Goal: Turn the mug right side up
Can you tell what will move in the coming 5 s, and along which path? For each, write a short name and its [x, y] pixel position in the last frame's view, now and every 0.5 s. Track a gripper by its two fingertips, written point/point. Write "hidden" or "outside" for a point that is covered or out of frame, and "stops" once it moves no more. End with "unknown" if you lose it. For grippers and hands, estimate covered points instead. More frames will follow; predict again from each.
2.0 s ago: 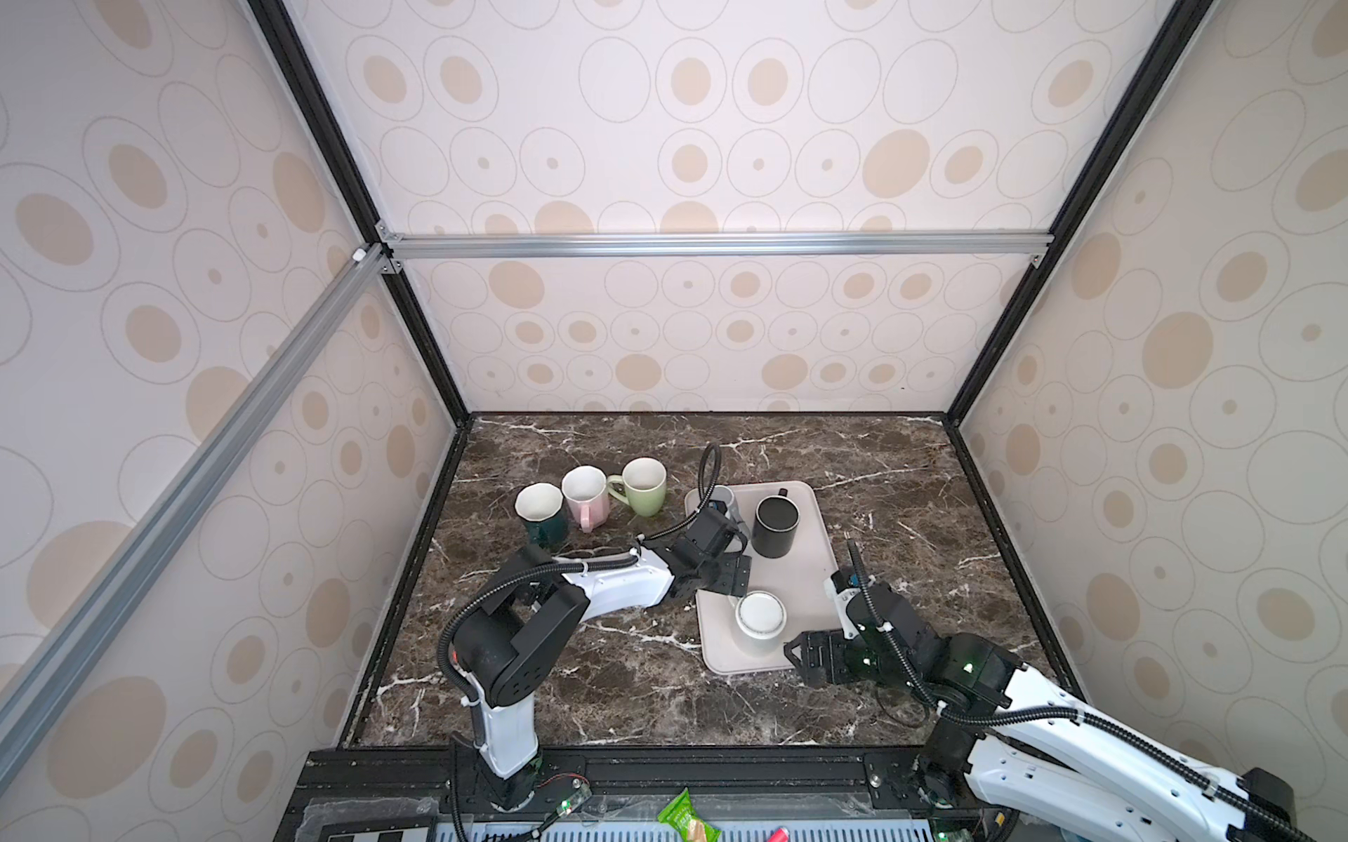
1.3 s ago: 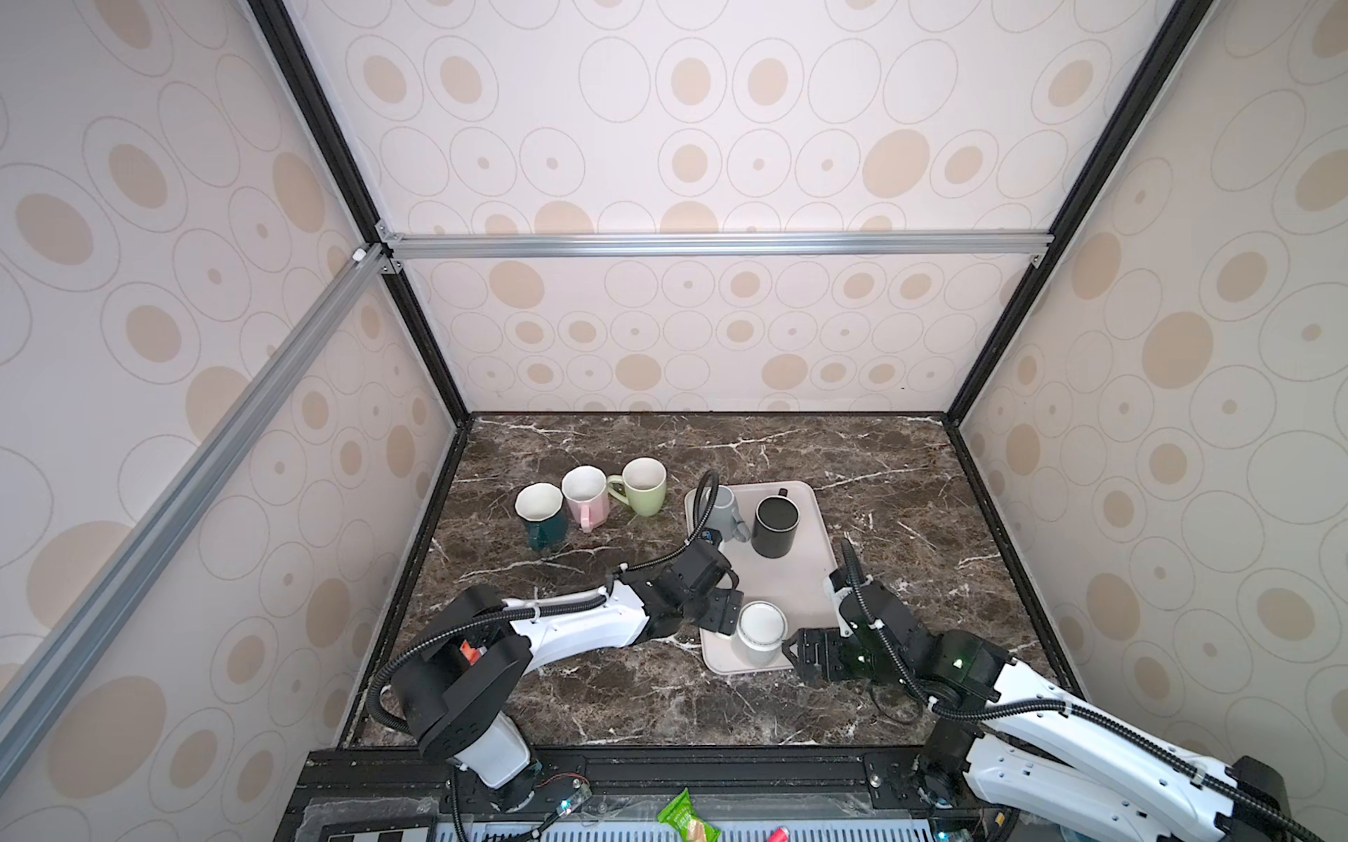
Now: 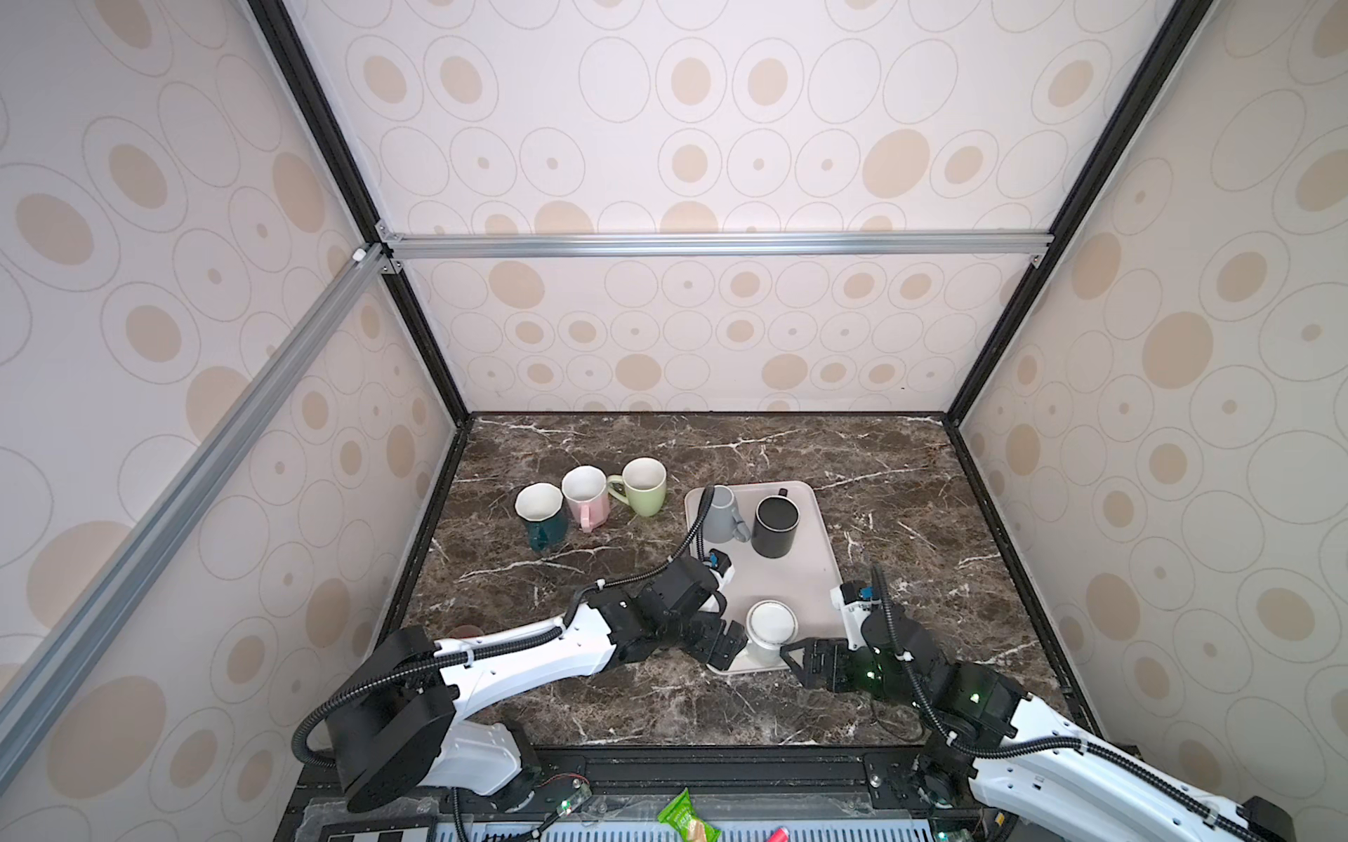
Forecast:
white mug with red interior: [771, 629] [771, 629] [775, 626] [780, 623] [781, 621] [781, 621] hidden hidden [754, 579] [744, 560] [738, 534]
robot's left gripper: [699, 616]/[745, 643] [709, 629]/[746, 653] [725, 624]/[751, 641] [735, 624]/[756, 640] [742, 625]/[755, 637] [748, 625]/[761, 637] [754, 625]/[760, 632] [745, 616]/[752, 622] [728, 597]/[736, 601] [720, 576]/[728, 579] [711, 559]/[718, 560]
robot's right gripper: [780, 649]/[819, 648] [788, 647]/[822, 645] [793, 648]/[826, 647] [793, 647]/[827, 647] [796, 647]/[830, 651] [807, 643]/[839, 650] [810, 645]/[842, 653] [808, 646]/[840, 653] [792, 640]/[825, 647] [747, 609]/[777, 615] [734, 594]/[758, 599]

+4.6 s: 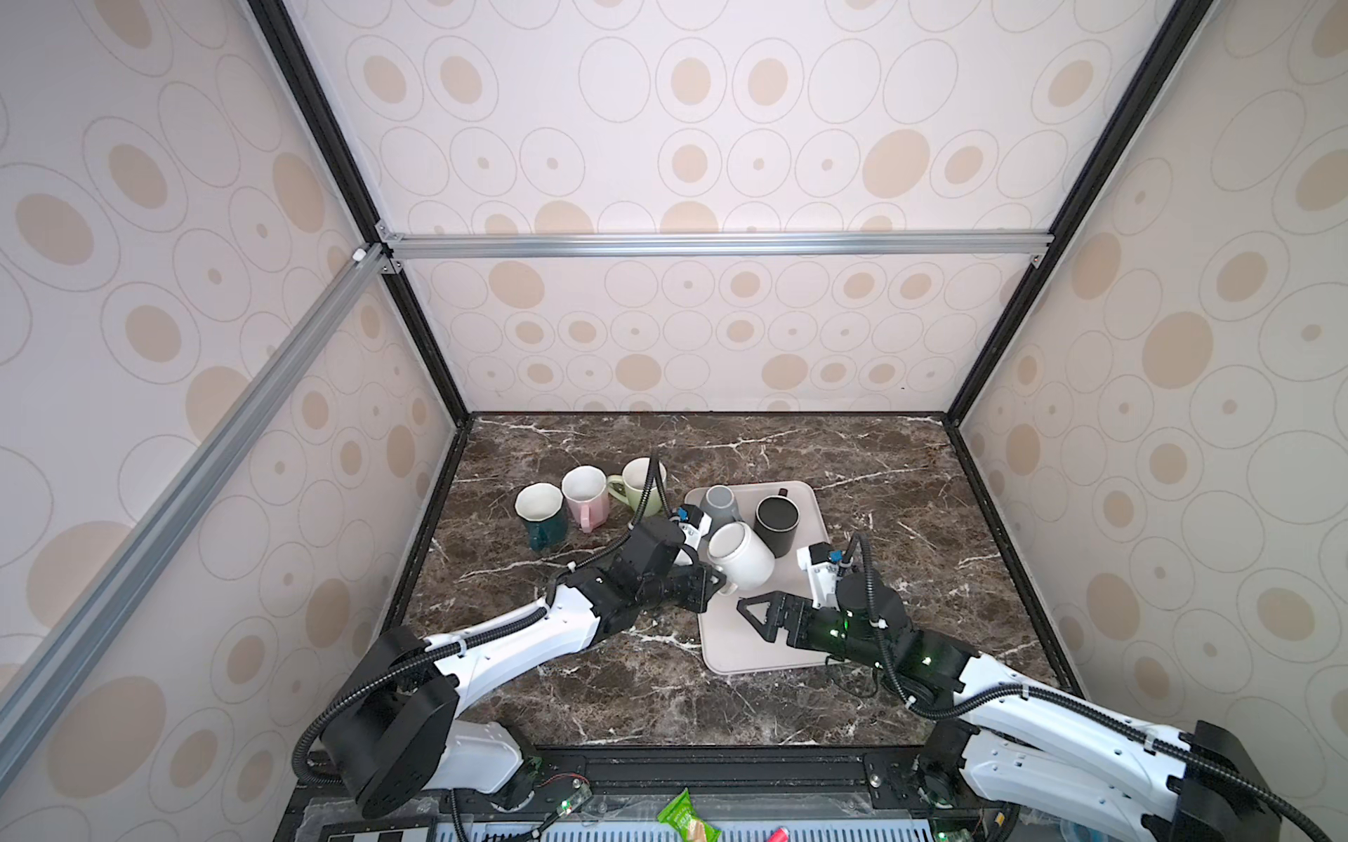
white mug with red interior: [741, 556] [737, 528] [744, 523] [751, 519] [745, 516] [738, 516] [734, 517] [742, 519] [780, 528] [826, 517] [873, 490]
robot's left gripper: [716, 577]/[724, 579] [712, 553]/[719, 554] [725, 543]/[730, 543] [729, 550]/[732, 550] [725, 551]/[729, 551] [723, 551]/[726, 552] [723, 553]/[726, 553] [720, 558]/[727, 558] [705, 558]/[734, 557] [690, 569]/[726, 574] [664, 577]/[703, 590]
robot's right gripper: [740, 604]/[769, 610] [736, 591]/[758, 595] [743, 581]/[755, 578] [731, 568]/[744, 562] [724, 563]/[733, 558] [727, 558]/[733, 555] [731, 556]/[733, 554] [732, 558]/[735, 557] [768, 563]/[772, 563] [819, 567]/[825, 568] [860, 525]/[867, 527]

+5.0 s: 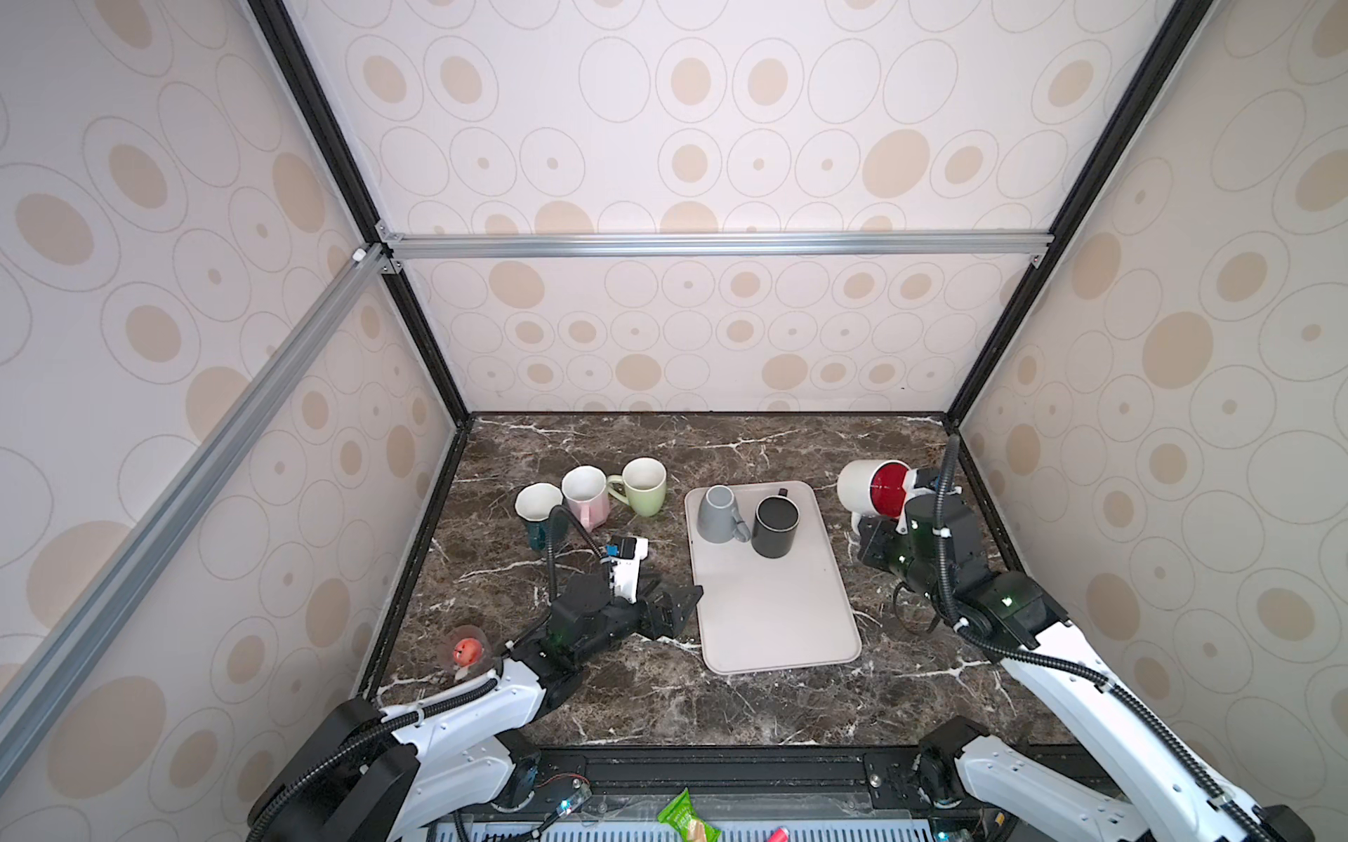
robot's left gripper: [663, 577]/[701, 591] [650, 579]/[691, 592] [644, 577]/[686, 590] [642, 581]/[685, 592] [641, 582]/[685, 593] [648, 581]/[693, 588] [677, 558]/[724, 560] [701, 536]/[753, 536] [701, 531]/[745, 527] stops
robot's right gripper: [863, 522]/[869, 524] [893, 507]/[899, 510] [872, 496]/[879, 499] [860, 500]/[866, 502] [840, 493]/[877, 506] [802, 533]/[838, 542] [786, 588]/[817, 592] [801, 603]/[836, 604] [817, 609]/[854, 609] [822, 615]/[861, 617] [824, 616]/[864, 620]

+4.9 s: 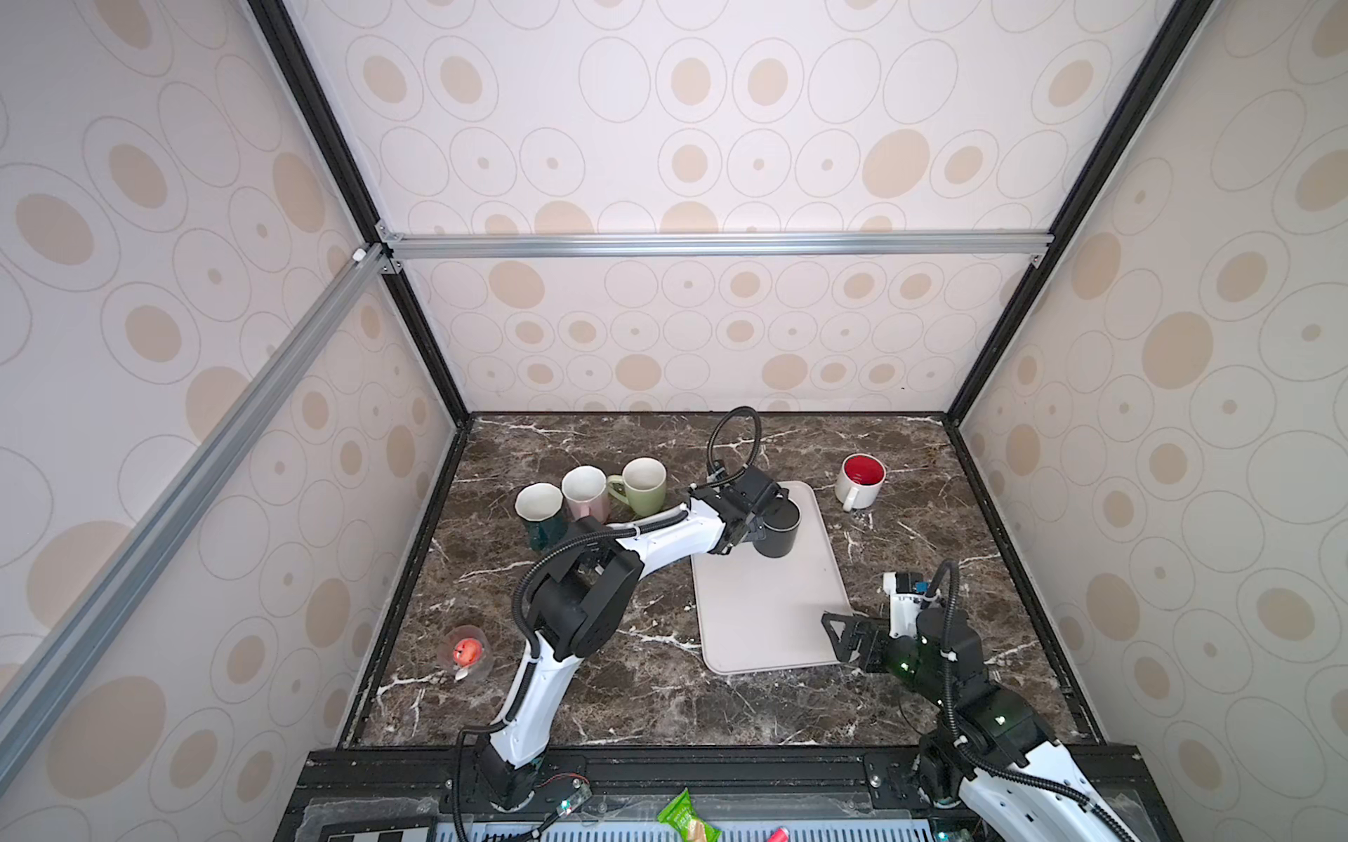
gray mug: hidden hidden [720, 516] [720, 516] [720, 516] [720, 516] [722, 519] [732, 531] [739, 532] [759, 532] [790, 548]
robot's left gripper: [700, 527]/[745, 519] [681, 540]/[727, 535] [674, 526]/[716, 522] [685, 518]/[712, 519] [689, 518]/[705, 519] [700, 515]/[709, 516] [703, 519]/[711, 520] [706, 549]/[713, 549] [721, 557]/[728, 557] [743, 560]/[749, 559] [779, 576]/[784, 575]
robot's right gripper: [823, 616]/[863, 620] [827, 616]/[868, 621] [832, 615]/[872, 621] [830, 616]/[868, 625] [830, 617]/[867, 628] [829, 619]/[866, 632] [824, 625]/[861, 637] [813, 636]/[848, 645] [801, 624]/[820, 633] [797, 605]/[809, 614] [798, 602]/[806, 607]

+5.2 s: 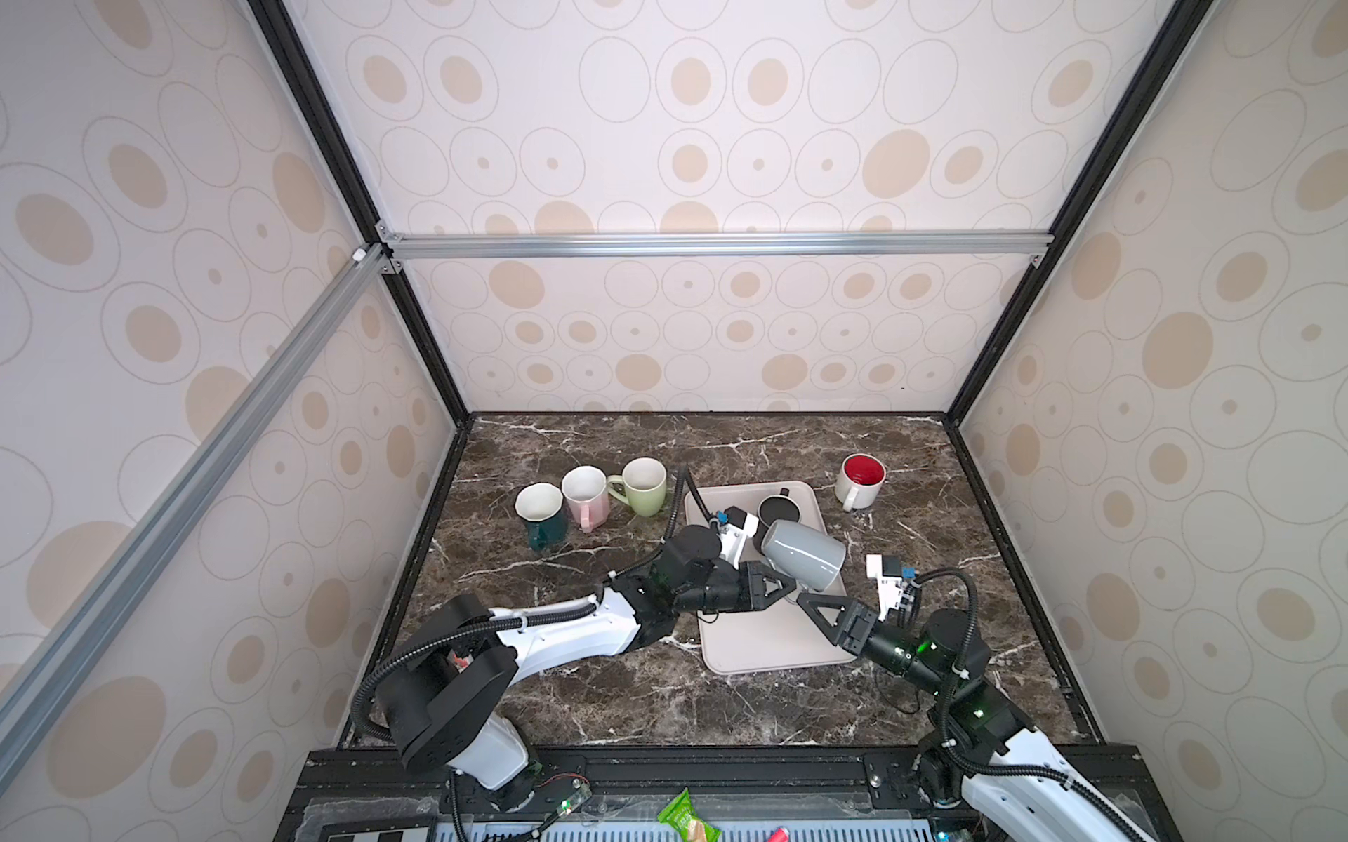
gray mug: [802, 556] [813, 560] [814, 561] [811, 562] [819, 570] [825, 577] [830, 583] [850, 571] [872, 547] [896, 528] [919, 510]
robot's left gripper: [790, 586]/[795, 585] [799, 593]/[804, 592] [801, 596]/[806, 595] [799, 595]/[804, 594] [792, 598]/[820, 587] [779, 596]/[808, 588] [739, 582]/[780, 582] [685, 564]/[736, 571] [643, 575]/[696, 583] [619, 577]/[672, 584] [616, 582]/[669, 589]
robot's right gripper: [800, 600]/[808, 604] [802, 602]/[807, 605] [800, 602]/[803, 604] [800, 602]/[802, 603] [807, 606]/[809, 608] [816, 617]/[819, 620] [819, 618]/[822, 620] [836, 608]/[840, 610] [862, 581]/[869, 583] [889, 560]/[895, 563] [908, 528]/[914, 531]

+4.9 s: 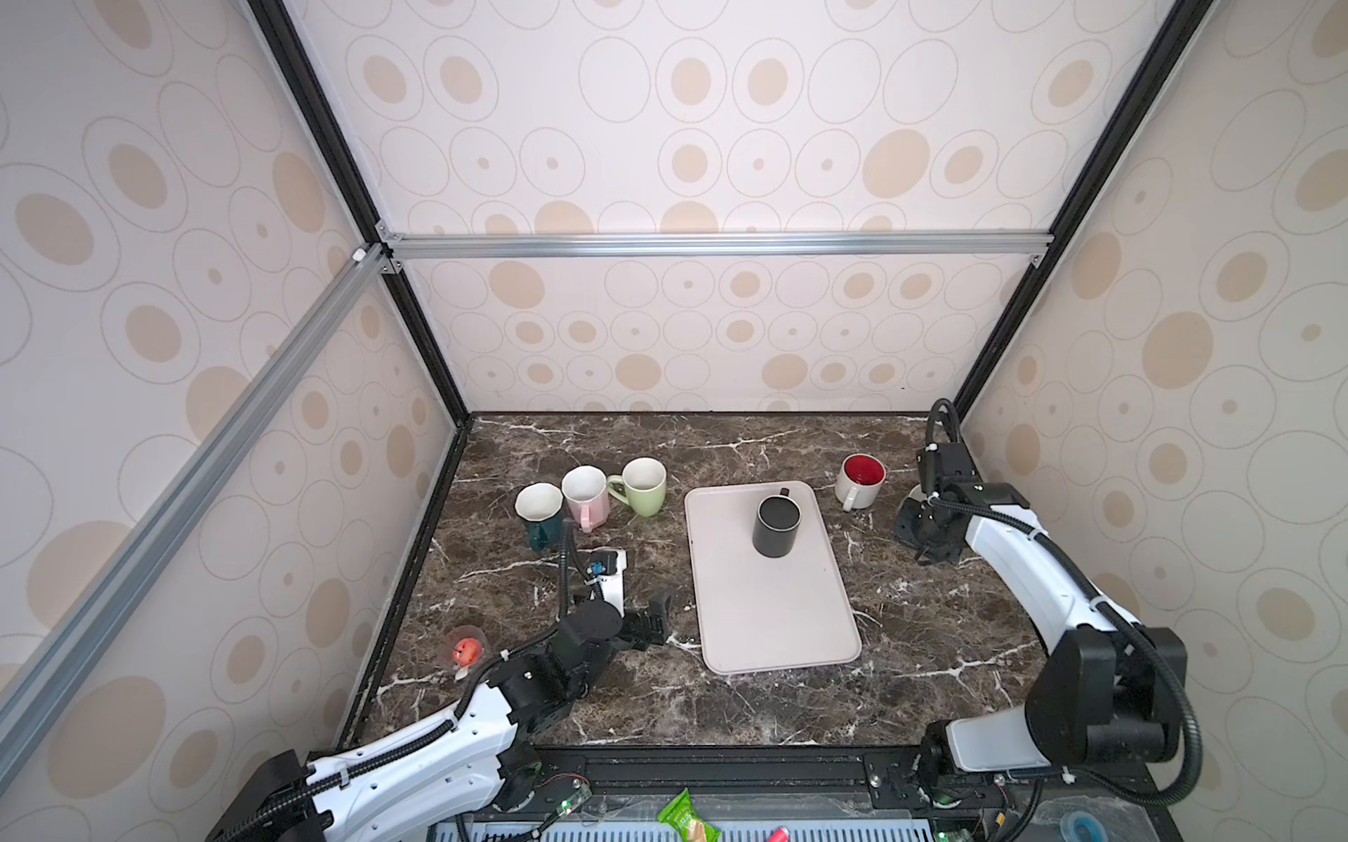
gray mug: [920, 516] [912, 488] stops
black mug: [775, 526] [775, 526] [775, 526] [775, 526] [775, 526] [775, 526] [775, 526] [772, 526] [749, 565] [737, 583] [739, 583]
robot's left gripper: [616, 583]/[669, 590] [612, 584]/[666, 590] [611, 584]/[665, 590] [619, 589]/[672, 593] [682, 531]/[736, 536] [742, 512]/[794, 520] [760, 494]/[809, 509] [763, 495]/[801, 514] [738, 531]/[776, 554] [720, 556]/[767, 585] [695, 533]/[749, 554]
robot's right gripper: [910, 536]/[916, 539] [903, 498]/[909, 501] [888, 489]/[920, 505] [863, 505]/[897, 523] [821, 574]/[846, 589] [823, 601]/[855, 616] [839, 610]/[875, 625] [841, 617]/[879, 635] [842, 622]/[880, 641] [831, 601]/[870, 621] [777, 534]/[819, 546]

